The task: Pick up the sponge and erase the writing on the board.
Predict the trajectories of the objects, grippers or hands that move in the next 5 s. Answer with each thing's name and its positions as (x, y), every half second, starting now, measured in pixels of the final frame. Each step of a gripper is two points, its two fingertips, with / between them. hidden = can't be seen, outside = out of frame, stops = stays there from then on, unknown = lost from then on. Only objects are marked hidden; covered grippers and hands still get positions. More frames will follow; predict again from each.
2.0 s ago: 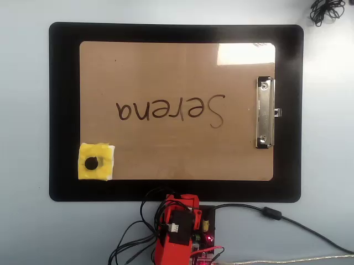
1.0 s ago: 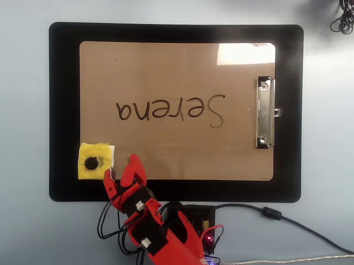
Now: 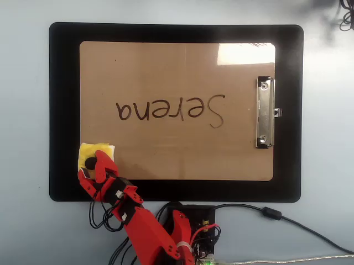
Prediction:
yellow sponge with black knob: (96, 162) (95, 162) (103, 158) (203, 139) (219, 141) (218, 126) (204, 134) (208, 131) (213, 129) (216, 121) (219, 110)
red robot gripper: (81, 168)/(97, 151) (82, 165)/(93, 151) (90, 158)/(101, 146) (197, 129)/(213, 132) (214, 129)/(230, 134) (217, 106)/(227, 109) (204, 118)/(213, 121) (210, 116)/(218, 119) (215, 114)/(223, 117) (219, 106)/(227, 110) (221, 95)/(230, 98)

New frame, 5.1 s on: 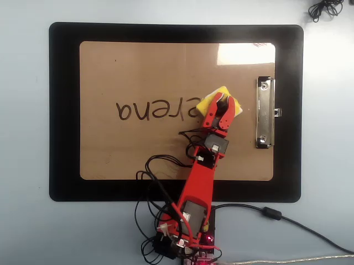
yellow sponge with black knob: (219, 108) (206, 109) (196, 114) (192, 124) (187, 134) (184, 122) (181, 110) (176, 129) (167, 120) (159, 113) (162, 135)
red robot gripper: (222, 93)/(230, 96) (206, 93)/(215, 96) (195, 98)/(204, 100) (190, 108)/(199, 110) (185, 119)/(194, 120) (181, 107)/(191, 108) (178, 96)/(187, 96) (173, 115)/(181, 115) (162, 105)/(171, 105) (153, 97)/(163, 97) (156, 122)/(165, 120)

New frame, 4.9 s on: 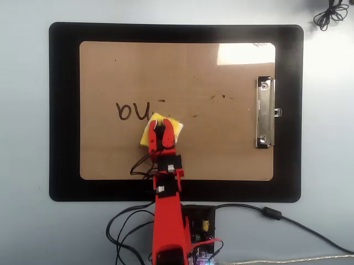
yellow sponge with black knob: (161, 134) (164, 141) (159, 135) (151, 127) (144, 119) (140, 117) (136, 116) (121, 112) (126, 134) (141, 130) (213, 117)
red robot gripper: (155, 120)/(165, 119) (159, 127)/(168, 126) (153, 122)/(162, 120) (144, 114)/(154, 112) (136, 105)/(146, 103) (131, 104)/(141, 102) (127, 103)/(136, 100) (110, 99)/(120, 96) (114, 123)/(123, 119) (132, 118)/(141, 115) (212, 100)/(221, 103)

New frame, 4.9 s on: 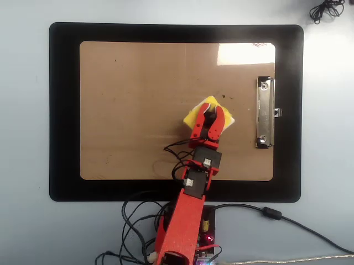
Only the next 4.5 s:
yellow sponge with black knob: (209, 120) (227, 105) (211, 112) (196, 119) (138, 131) (96, 147) (98, 150) stops
red robot gripper: (208, 103)/(217, 106) (228, 88)/(238, 91) (211, 95)/(221, 98) (194, 103)/(203, 105) (128, 118)/(138, 115) (79, 139)/(89, 131) (84, 159)/(100, 146) (150, 195)/(160, 191) (165, 203)/(173, 200) (165, 203)/(173, 200)

